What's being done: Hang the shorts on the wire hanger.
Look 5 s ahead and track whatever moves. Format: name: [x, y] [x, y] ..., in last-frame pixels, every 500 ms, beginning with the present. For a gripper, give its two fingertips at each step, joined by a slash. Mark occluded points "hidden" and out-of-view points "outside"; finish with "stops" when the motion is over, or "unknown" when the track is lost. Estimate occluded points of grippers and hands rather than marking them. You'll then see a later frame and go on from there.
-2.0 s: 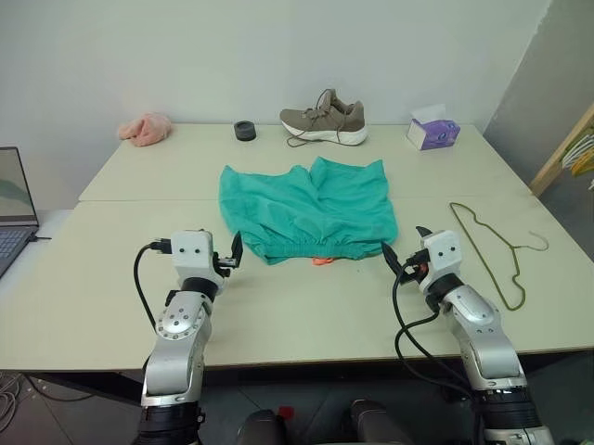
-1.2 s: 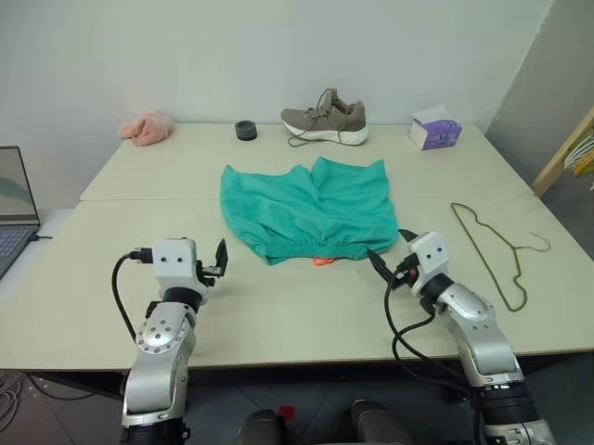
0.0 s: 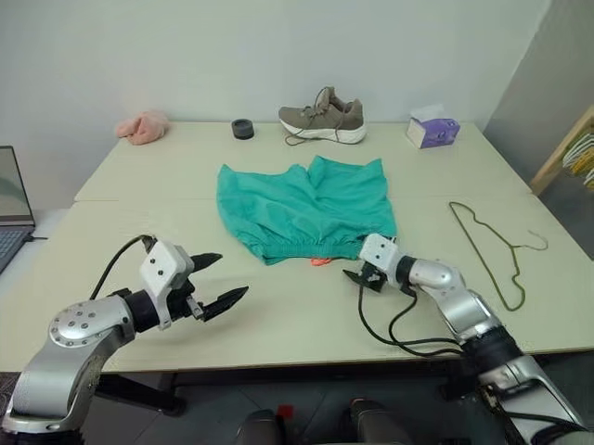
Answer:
teal shorts: [308, 210] [308, 210] [321, 214] [334, 218] [340, 217] [335, 217] [338, 219] [337, 232] [337, 240] [332, 262] [299, 119]
olive green wire hanger: [497, 253] [497, 253] [496, 252] [495, 251] [499, 253] [497, 251] [497, 251] [490, 248] [475, 240] [467, 233] [481, 234]
left gripper: [223, 256]/[249, 286] [225, 252]/[251, 285] [228, 258]/[253, 291] [232, 263]/[255, 297] [224, 262]/[247, 296] [223, 261]/[247, 294] [220, 227]/[245, 261] [234, 211]/[251, 253] [249, 243]/[252, 259] [251, 337]/[254, 340] outside
right gripper: [357, 238]/[343, 270] [355, 248]/[351, 253] [369, 250]/[373, 275] [383, 252]/[394, 298] [327, 246]/[317, 286] [324, 264]/[318, 274] [336, 264]/[332, 273] [344, 277]/[342, 288] [354, 284]/[351, 295] [410, 263]/[410, 273] outside

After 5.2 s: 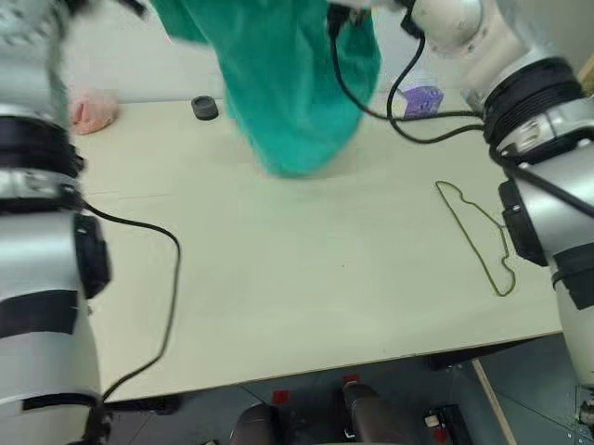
teal shorts: [286, 61] [283, 152] [286, 256] [294, 270] [300, 273] [298, 276] [297, 275] [286, 277] [279, 276] [279, 274] [280, 271]
olive green wire hanger: [486, 235] [484, 239] [482, 242] [487, 245] [490, 247] [492, 248] [490, 247] [478, 241] [462, 229] [447, 214] [394, 198]
left gripper: outside outside [229, 337]/[231, 340] [231, 351]/[236, 377] [233, 341]/[236, 409] [243, 293]/[244, 350] [274, 235]/[286, 282] [303, 225]/[315, 271] [298, 215]/[311, 258] [273, 195]/[292, 232] [252, 180]/[275, 208]
right gripper: outside outside [358, 276]/[360, 282] [367, 292]/[375, 314] [360, 276]/[374, 325] [369, 253]/[365, 298] [439, 227]/[418, 247] [495, 225]/[470, 236] [490, 228]/[475, 240] [472, 215]/[466, 222] [426, 191]/[425, 195]

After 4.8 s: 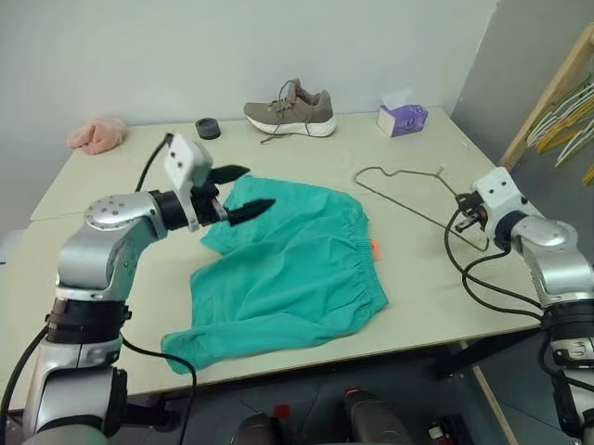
olive green wire hanger: [429, 197] [342, 198] [306, 203] [305, 204] [298, 205] [301, 225] [311, 233] [314, 235] [358, 238] [412, 241] [429, 254]
left gripper: [251, 170]/[276, 200] [254, 195]/[273, 220] [265, 234]/[277, 263] [276, 254]/[278, 260] [269, 252]/[271, 257] [257, 259]/[258, 265] [262, 260]/[263, 267] [264, 260]/[265, 267] [262, 267]/[266, 280] [261, 276]/[268, 295] [259, 298]/[265, 321]
right gripper: [459, 195]/[456, 198] [378, 186]/[378, 191] [343, 182]/[343, 187] [341, 183]/[341, 187] [352, 184]/[345, 228] [382, 203]/[369, 244] [348, 233]/[343, 270] [346, 256]/[345, 261] [386, 266]/[385, 270] [435, 278]/[434, 282] [452, 294]/[451, 298]

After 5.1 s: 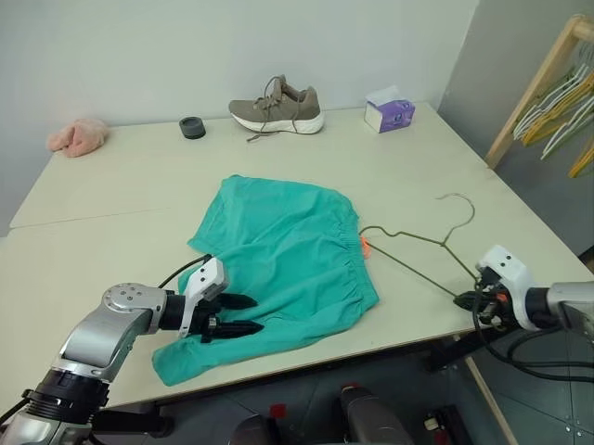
teal shorts: [272, 274] [269, 279] [271, 278] [268, 272] [269, 270] [271, 265] [272, 257] [267, 254] [259, 259] [254, 263] [253, 267]
olive green wire hanger: [431, 257] [380, 261] [432, 240] [424, 253] [404, 236] [376, 231] [356, 213] [334, 195] [311, 204] [296, 213] [289, 217]
left gripper: [258, 303]/[265, 326] [258, 311]/[264, 335] [263, 308]/[270, 332] [266, 269]/[277, 292] [262, 267]/[274, 289] [261, 269]/[273, 291] [263, 268]/[275, 291] [241, 226]/[260, 254] [217, 170]/[239, 210] [233, 188]/[245, 226] [240, 210]/[248, 229]
right gripper: [454, 298]/[453, 301] [407, 299]/[406, 303] [441, 283]/[440, 286] [434, 299]/[433, 303] [412, 282]/[411, 286] [380, 274]/[379, 278] [358, 252]/[358, 257] [346, 233]/[346, 237] [339, 228]/[338, 232] [333, 227]/[332, 231] [330, 226]/[329, 230]

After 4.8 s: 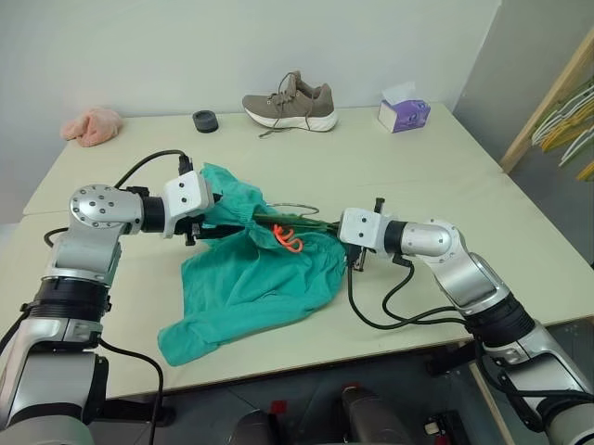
teal shorts: [251, 265] [254, 270] [254, 268] [256, 266] [257, 263] [279, 266] [292, 270] [296, 273] [299, 275] [302, 278] [308, 283]
olive green wire hanger: [287, 218] [293, 217] [294, 198] [293, 192] [292, 186] [292, 188] [296, 189] [295, 199] [294, 209] [301, 212] [310, 221]
left gripper: [234, 197]/[245, 227] [249, 229]/[252, 233] [245, 229]/[249, 233] [245, 225]/[249, 229] [245, 222]/[249, 225] [243, 226]/[246, 230] [242, 228]/[245, 232] [239, 233]/[241, 236] [235, 237]/[237, 241] [248, 246]/[251, 250] [259, 256]/[261, 260]
right gripper: [328, 225]/[327, 229] [333, 227]/[332, 232] [392, 229]/[385, 271] [364, 245]/[360, 267] [336, 261]/[334, 264] [361, 243]/[359, 246] [374, 238]/[372, 242] [377, 238]/[376, 242] [381, 238]/[380, 242] [378, 228]/[368, 242] [390, 228]/[373, 254]

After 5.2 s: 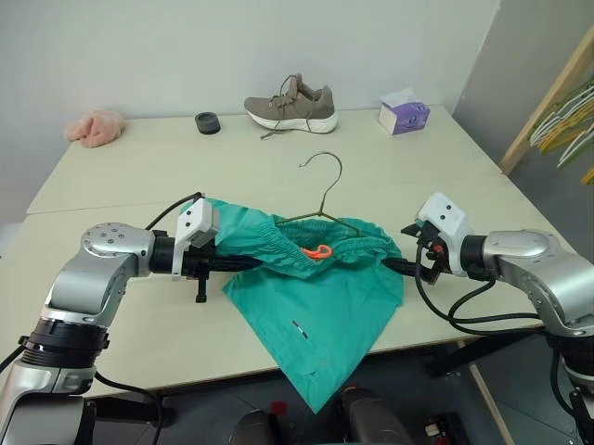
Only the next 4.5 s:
teal shorts: [311, 286] [311, 289] [311, 292] [313, 286] [372, 284] [471, 286] [580, 260] [582, 258] [571, 238] [582, 249]
olive green wire hanger: [313, 226] [318, 231] [320, 236] [339, 211] [441, 234] [541, 273] hidden hidden hidden hidden
left gripper: [261, 260]/[264, 263] [265, 262]/[268, 266] [264, 260]/[266, 263] [223, 181]/[245, 207] [271, 203]/[285, 237] [355, 221]/[358, 266] [404, 198]/[411, 246] [429, 165]/[438, 220] [426, 167]/[433, 221] [436, 160]/[445, 216]
right gripper: [400, 231]/[381, 261] [377, 232]/[359, 269] [359, 261]/[356, 267] [374, 257]/[372, 261] [441, 283]/[439, 288] [517, 315]/[515, 320] outside outside outside outside

